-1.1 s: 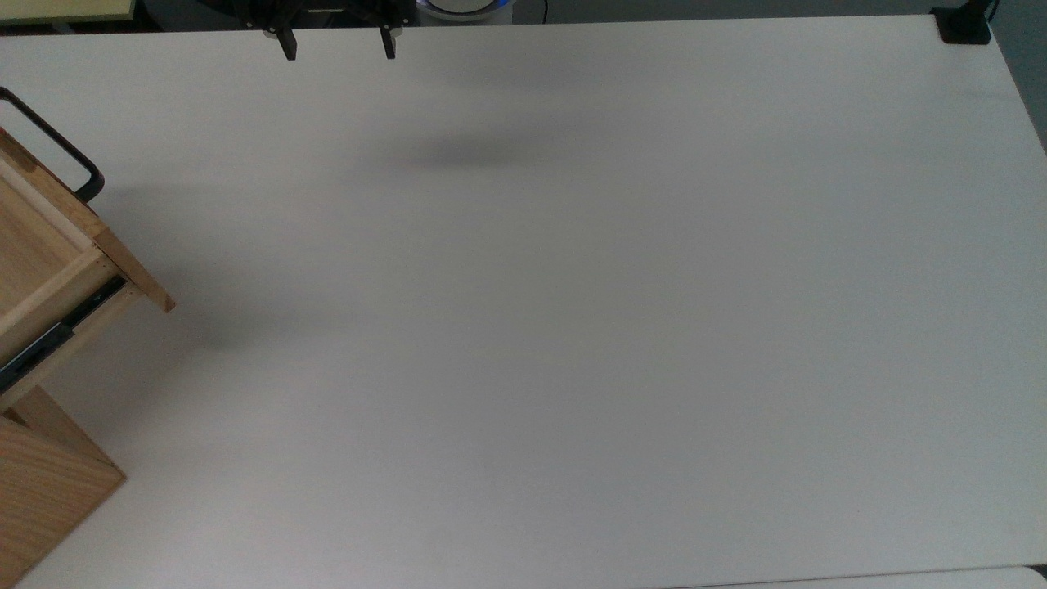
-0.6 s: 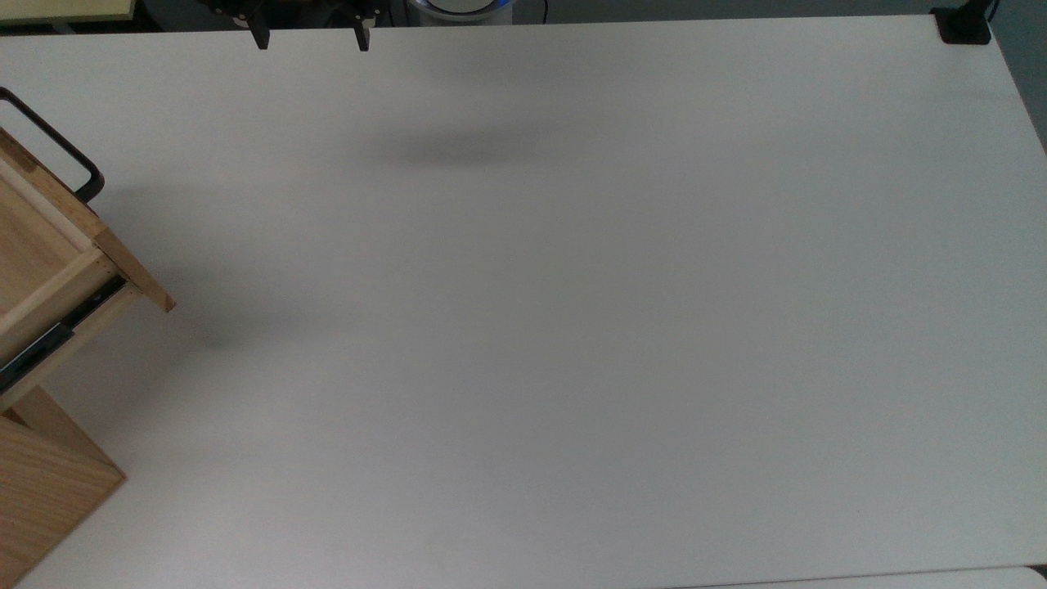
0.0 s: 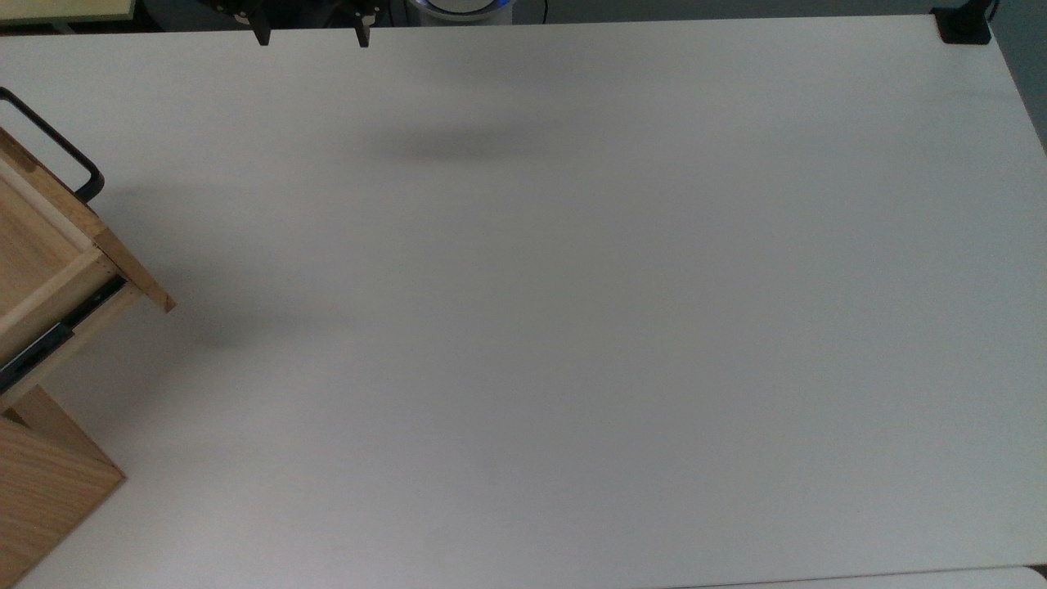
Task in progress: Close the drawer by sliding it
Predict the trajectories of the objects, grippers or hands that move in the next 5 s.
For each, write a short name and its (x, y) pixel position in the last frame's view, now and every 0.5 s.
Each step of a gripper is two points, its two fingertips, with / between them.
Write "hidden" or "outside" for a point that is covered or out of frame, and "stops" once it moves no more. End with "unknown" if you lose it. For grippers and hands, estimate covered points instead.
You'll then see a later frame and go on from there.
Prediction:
wooden drawer with black handle: (46, 255) (46, 255) (46, 255) (46, 256) (32, 301) (22, 352) (14, 390) stops
black robot gripper: (263, 44)/(363, 46) (272, 52)/(336, 56) (228, 91)/(255, 105) (178, 166)/(185, 170) (69, 236)/(77, 237) (3, 276)/(11, 278) (0, 301)/(0, 303) outside outside (97, 89)/(159, 105) (185, 49)/(283, 64)

